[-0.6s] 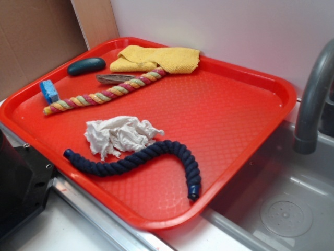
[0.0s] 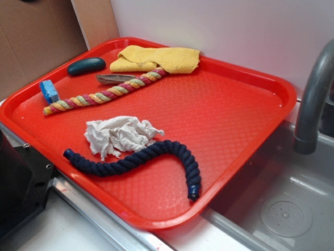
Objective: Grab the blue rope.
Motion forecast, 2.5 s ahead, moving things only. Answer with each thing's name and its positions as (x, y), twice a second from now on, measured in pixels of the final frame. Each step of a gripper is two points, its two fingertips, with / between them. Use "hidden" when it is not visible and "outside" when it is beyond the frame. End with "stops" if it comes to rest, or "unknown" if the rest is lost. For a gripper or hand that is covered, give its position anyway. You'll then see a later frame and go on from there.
dark blue rope: (142, 161) (142, 161) (142, 161) (143, 161) (146, 159) (130, 153)
crumpled white paper towel: (121, 136) (121, 136) (121, 136) (121, 136) (121, 136) (115, 132)
robot's right gripper: outside/(55, 6) (122, 40)/(130, 55) (142, 58)/(148, 80) (200, 149)/(180, 186) (210, 158)/(192, 180) (159, 122)/(151, 134)

